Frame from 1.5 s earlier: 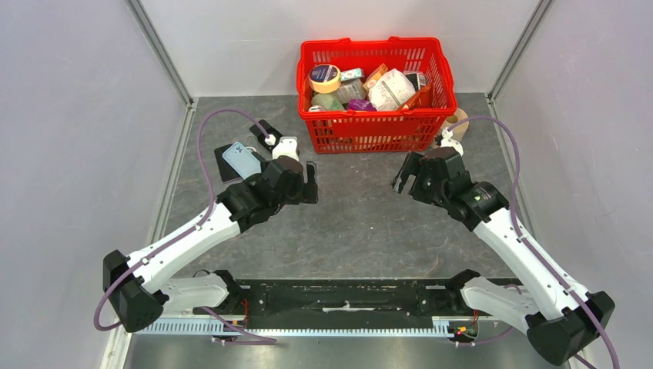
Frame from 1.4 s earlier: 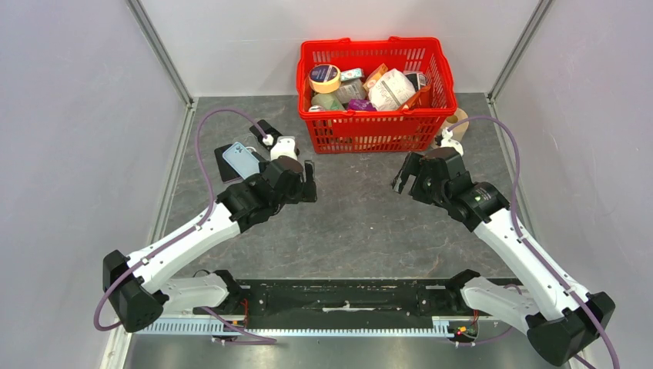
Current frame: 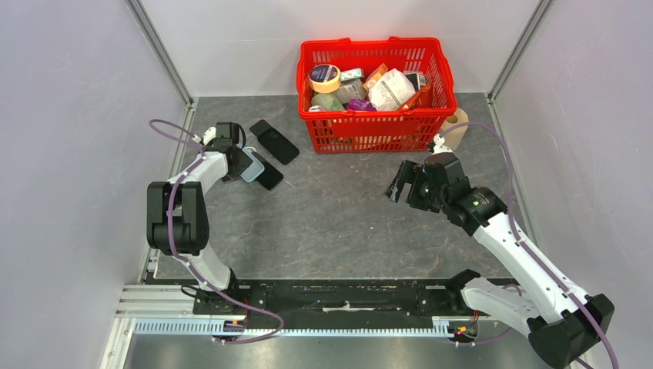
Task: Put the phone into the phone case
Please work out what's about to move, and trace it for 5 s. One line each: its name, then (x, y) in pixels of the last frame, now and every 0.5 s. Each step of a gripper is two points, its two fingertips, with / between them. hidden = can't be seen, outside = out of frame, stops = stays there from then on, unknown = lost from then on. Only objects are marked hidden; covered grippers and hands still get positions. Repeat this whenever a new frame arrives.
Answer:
light blue phone case: (246, 164) (263, 168) (281, 172) (299, 180) (320, 195) (340, 210) (346, 214) stops
black phone: (262, 170) hidden hidden hidden hidden (262, 170) (262, 170) (262, 170) (262, 170) (261, 171) (271, 188)
robot's left gripper: (239, 174)/(246, 166) (242, 178)/(246, 174) (253, 176)/(253, 176) (303, 202)/(303, 202) (333, 225)/(333, 225) (320, 217)/(339, 214) (261, 179)/(282, 166) (249, 179)/(269, 166) (252, 177)/(272, 164) (254, 174)/(268, 165) (261, 190)/(278, 180)
robot's right gripper: (386, 192)/(412, 198) (385, 193)/(411, 199) (385, 193)/(411, 200) (388, 192)/(415, 199) (390, 195)/(417, 202) (390, 196)/(417, 202) (389, 197)/(416, 203) (388, 198)/(415, 203) (388, 198)/(415, 204) (386, 201)/(412, 206) (374, 203)/(399, 207)

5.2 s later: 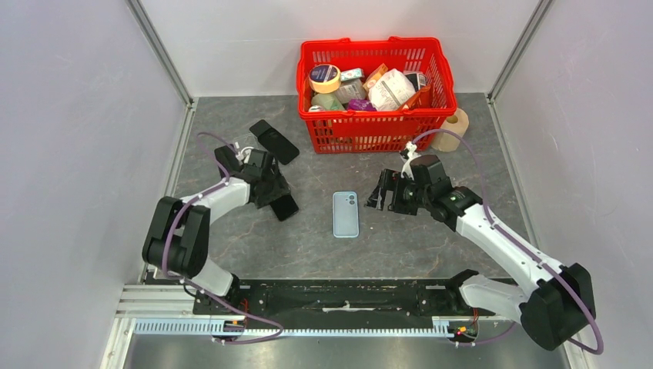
black phone: (279, 199) (299, 207) (310, 211) (317, 213) (322, 212) (337, 208) (350, 208) (347, 210) (344, 210) (347, 213) (351, 216)
robot's left gripper: (271, 201)/(288, 192) (291, 211)/(308, 203) (304, 213)/(321, 206) (309, 214)/(326, 207) (311, 213)/(327, 206) (313, 202)/(332, 195) (319, 211)/(326, 208) (328, 215)/(329, 215) (331, 215)/(332, 214) stops
robot's right gripper: (365, 204)/(387, 207) (341, 218)/(356, 217) (324, 220)/(338, 220) (323, 216)/(330, 217) (325, 217)/(325, 217) (343, 215)/(343, 215) (354, 215)/(354, 215) (350, 218)/(350, 218) (347, 218)/(347, 218) (349, 222)/(356, 224) (355, 222)/(368, 225)

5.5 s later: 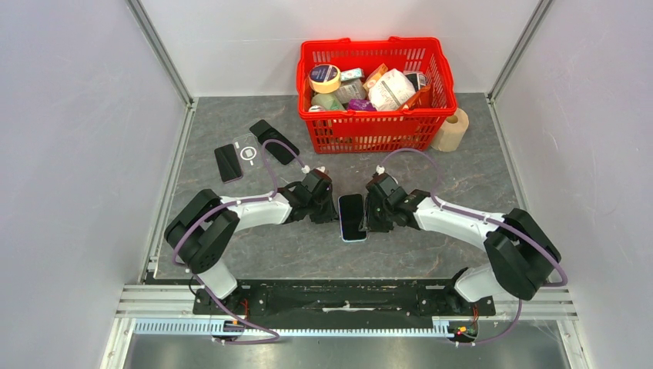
robot's left gripper: (338, 219)/(339, 219) (338, 219)/(339, 219) (338, 219)/(339, 219) (338, 220)/(339, 220) (338, 215)/(338, 215) (335, 211)/(336, 211) (335, 211)/(336, 211) (334, 209)/(335, 209) (337, 202)/(337, 202) (353, 202)/(355, 202) (360, 208)/(370, 209)
robot's right gripper: (361, 228)/(368, 228) (365, 231)/(365, 231) (365, 231)/(365, 231) (365, 232)/(365, 232) (365, 231)/(365, 231) (362, 230)/(370, 231) (363, 233)/(367, 233) (362, 232)/(368, 233) (354, 228)/(371, 230) (337, 239)/(355, 240) (346, 233)/(367, 233)

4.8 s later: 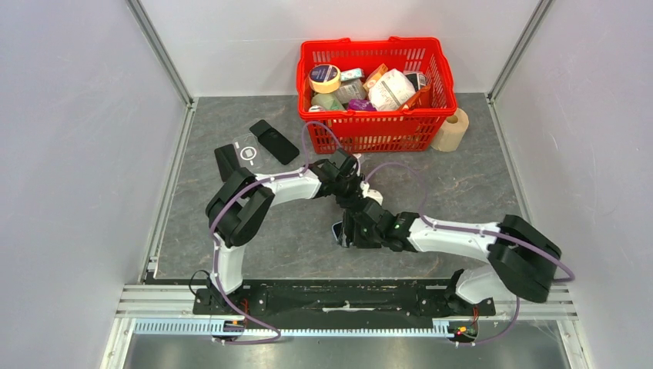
light blue phone case: (355, 224) (358, 228) (358, 228) (352, 231) (349, 233) stops
robot's left gripper: (362, 210)/(368, 210) (346, 199)/(356, 199) (324, 225)/(335, 224) (325, 229)/(335, 228) (317, 231)/(328, 230) (317, 232)/(327, 231) (318, 233)/(327, 233) (320, 233)/(329, 233) (319, 232)/(328, 232) (326, 235)/(334, 236) (341, 250)/(346, 251)
robot's right gripper: (339, 241)/(359, 241) (371, 215)/(393, 219) (363, 217)/(386, 221) (355, 227)/(377, 229) (362, 239)/(379, 241) (368, 240)/(373, 240) (372, 240)/(372, 240) (371, 242)/(371, 242) (371, 243)/(371, 243) (365, 230)/(374, 231) (362, 213)/(371, 214)

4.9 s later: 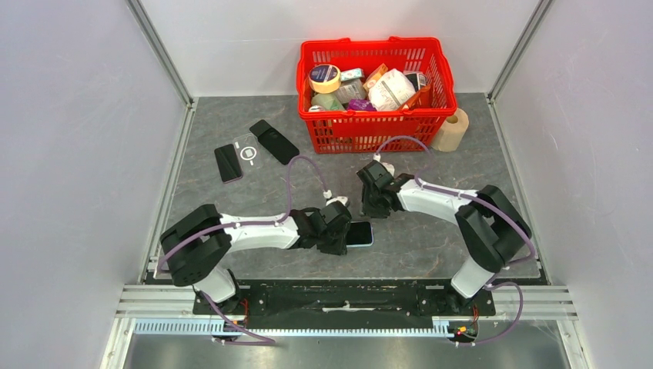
robot's left gripper: (341, 251)/(345, 252) (331, 244)/(335, 244) (314, 236)/(319, 235) (317, 236)/(322, 235) (319, 235)/(324, 235) (318, 236)/(323, 235) (316, 235)/(322, 234) (313, 233)/(319, 233) (313, 232)/(319, 231) (312, 235)/(326, 232) (288, 229)/(310, 219)
robot's right gripper: (363, 213)/(372, 214) (360, 222)/(368, 222) (362, 236)/(372, 236) (359, 241)/(364, 241) (359, 243)/(361, 242) (338, 242)/(338, 242) (346, 246)/(346, 246) (340, 254)/(340, 254) (342, 261)/(347, 261) (356, 238)/(377, 236) (335, 232)/(359, 223)

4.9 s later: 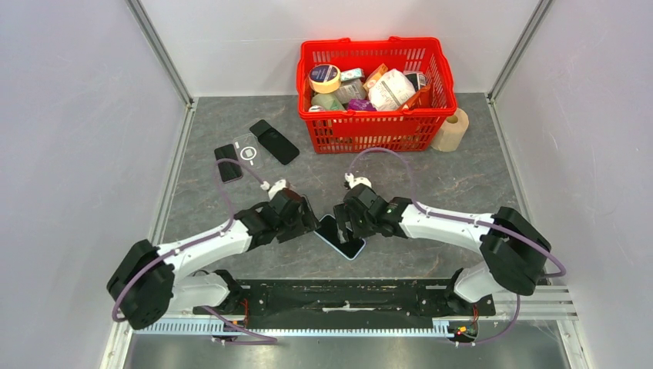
light blue phone case: (340, 237) (340, 238) (338, 239) (334, 229) (328, 226) (328, 226) (330, 225) (330, 224) (332, 228) (338, 229) (344, 229)
black phone: (340, 236) (340, 237) (338, 238) (334, 229) (328, 226) (328, 225) (330, 224) (330, 224) (332, 228) (338, 229) (344, 229)
robot's left gripper: (297, 232)/(318, 223) (277, 227)/(297, 213) (279, 228)/(298, 216) (305, 239)/(320, 235) (318, 245)/(329, 240) (326, 243)/(326, 242) (326, 242)/(327, 242) (329, 240)/(330, 239) (329, 242)/(330, 241) (331, 245)/(332, 244) (330, 246)/(336, 244)
robot's right gripper: (341, 235)/(366, 227) (326, 236)/(346, 221) (328, 239)/(343, 227) (324, 225)/(343, 222) (317, 222)/(336, 223) (318, 220)/(336, 222) (317, 219)/(339, 221) (320, 222)/(343, 226) (318, 222)/(340, 226) (324, 220)/(342, 223) (332, 217)/(352, 221)

